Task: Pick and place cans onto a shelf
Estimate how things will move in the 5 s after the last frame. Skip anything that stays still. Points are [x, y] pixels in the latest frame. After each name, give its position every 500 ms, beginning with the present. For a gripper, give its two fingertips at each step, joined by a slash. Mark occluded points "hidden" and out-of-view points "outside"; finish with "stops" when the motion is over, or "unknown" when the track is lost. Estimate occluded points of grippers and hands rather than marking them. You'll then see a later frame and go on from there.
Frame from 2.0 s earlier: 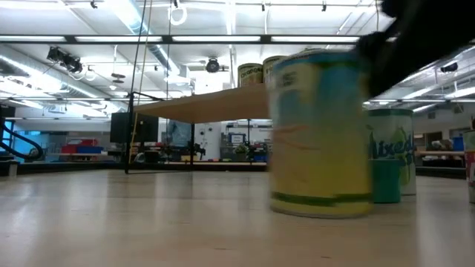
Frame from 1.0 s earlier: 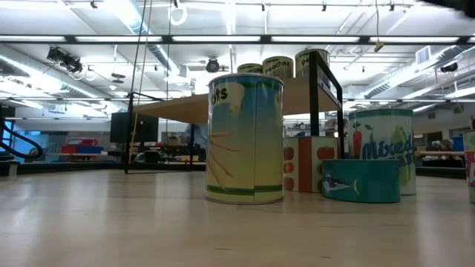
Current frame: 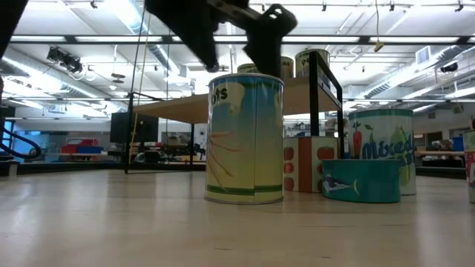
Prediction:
blue and yellow carrots can: [245, 139] [243, 139] [241, 135] [230, 104] [215, 37] [215, 64] [218, 75] [222, 83] stops
robot's left gripper: [277, 85]/[216, 67] [280, 104]/[214, 93] [269, 133]/[208, 131] [243, 99]/[200, 84] [216, 39]/[200, 22] [214, 65]/[207, 64] [219, 81]/[213, 81] [222, 84]/[215, 84] [222, 87]/[216, 87] stops
robot's right gripper: outside outside outside outside outside outside outside/[463, 39] outside/[460, 37] outside/[451, 37] outside/[451, 34] outside/[450, 28]

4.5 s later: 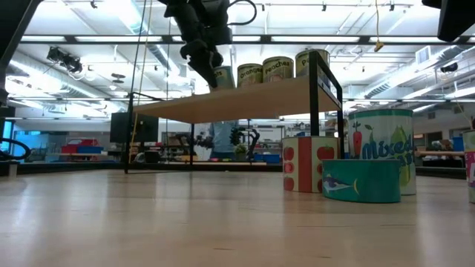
robot's left gripper: [222, 87]/[216, 86] [224, 86]/[218, 86] [222, 86]/[214, 89] [227, 84]/[218, 87] [221, 86]/[214, 88] [207, 82]/[205, 86] [208, 61]/[210, 52] [213, 49]/[213, 27] [224, 17]/outside [219, 21]/[211, 2] [195, 18]/[188, 2]
robot's right gripper: outside/[451, 34] outside/[450, 28] outside/[438, 30] outside/[438, 29] outside/[438, 28] outside/[430, 14] outside/[412, 24] outside/[416, 30] [444, 4]/[425, 40] outside/[422, 38] outside/[418, 40]

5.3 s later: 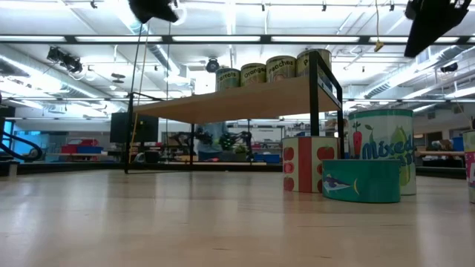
mixed vegetables can: [382, 152] [382, 152] [382, 152] [382, 152] [382, 152] [382, 152] [382, 152] [381, 152] [379, 150] [389, 116] [383, 53]
robot's left gripper: [177, 21]/[171, 4] [155, 38]/[151, 22] [156, 41]/[154, 25] [157, 43]/[155, 27] stops
robot's right gripper: [432, 7]/[413, 53] [425, 27]/[415, 61] [455, 25]/[452, 59] [429, 49]/[424, 71] [386, 75]/[392, 95] [375, 82]/[368, 100] [372, 100]/[363, 117] [370, 128]/[364, 141] [368, 132]/[361, 141] [377, 105]/[367, 120] outside/[369, 40]

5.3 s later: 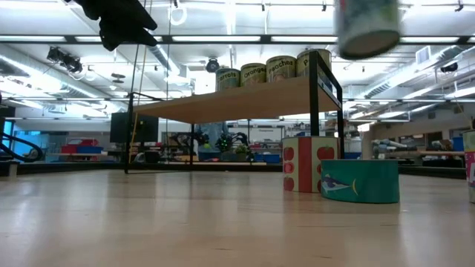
mixed vegetables can: [367, 17] [329, 24] [298, 36] [300, 55] [299, 57] [300, 57] [300, 57] [300, 57] [300, 57] [296, 58] [279, 60]
red and white tomato can: [310, 164] [310, 164] [310, 164] [310, 164] [310, 164] [310, 164] [310, 164] [310, 164] [310, 164] [295, 164] [233, 164]
robot's left gripper: [157, 44]/[157, 28] [157, 43]/[157, 28] [159, 44]/[160, 29] [162, 39]/[163, 23] [162, 39]/[163, 23] [162, 39]/[163, 24] [161, 40]/[162, 24] [163, 45]/[164, 30] [163, 69]/[160, 52] [160, 70]/[152, 48] [155, 74]/[146, 53]
robot's right gripper: outside/[348, 15] outside/[314, 10] [282, 18]/[292, 34] [288, 45]/[298, 59] [287, 41]/[299, 60] [280, 30]/[294, 49] outside/[297, 13] outside/[348, 6] [364, 71]/[387, 92] [343, 147]/[375, 156] [307, 147]/[338, 165]

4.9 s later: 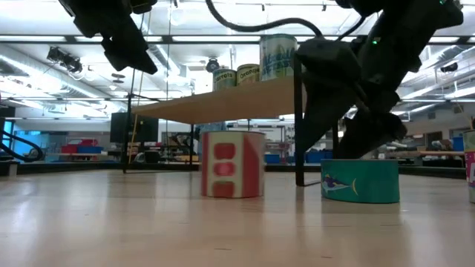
red and white tomato can: [233, 164] [232, 164] [230, 164] [229, 164] [225, 164] [222, 164] [218, 160] [210, 128] [214, 61] [228, 61] [239, 60]
robot's left gripper: [156, 71]/[147, 50] [154, 85]/[140, 64] [191, 115]/[179, 82] [230, 134]/[229, 112] [238, 122]/[232, 108] [237, 136]/[238, 125] [223, 162]/[217, 164] [204, 127]/[201, 110] [205, 74]/[220, 55] [221, 68]/[238, 48] [230, 66]/[247, 47]
robot's right gripper: [301, 148]/[333, 167] [340, 127]/[364, 146] [412, 96]/[430, 116] [436, 81]/[452, 106] [439, 83]/[455, 108] [432, 81]/[451, 107] [426, 80]/[447, 106] [421, 81]/[444, 106] [412, 80]/[436, 105] [410, 78]/[435, 104] [405, 77]/[430, 103]

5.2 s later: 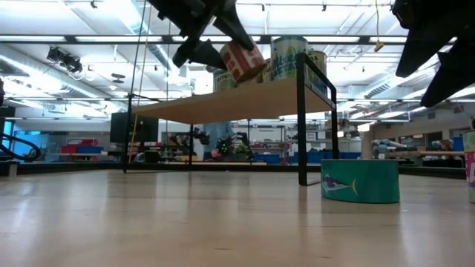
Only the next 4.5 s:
red and white tomato can: [243, 60] [245, 70] [246, 72] [252, 75] [255, 76] stops
robot's left gripper: [234, 68]/[252, 48] [236, 75]/[254, 63] [239, 73]/[252, 66] [239, 78]/[257, 70] [239, 76]/[255, 70] [235, 71]/[249, 64] [236, 33]/[243, 16] [183, 42]/[165, 25] [151, 70]/[130, 64] [124, 101]/[102, 94]
robot's right gripper: [402, 75]/[428, 102] [394, 73]/[421, 101] [383, 71]/[411, 99] [383, 71]/[411, 99] [382, 70]/[411, 99] [382, 69]/[410, 99] [414, 51]/[428, 90] outside outside outside

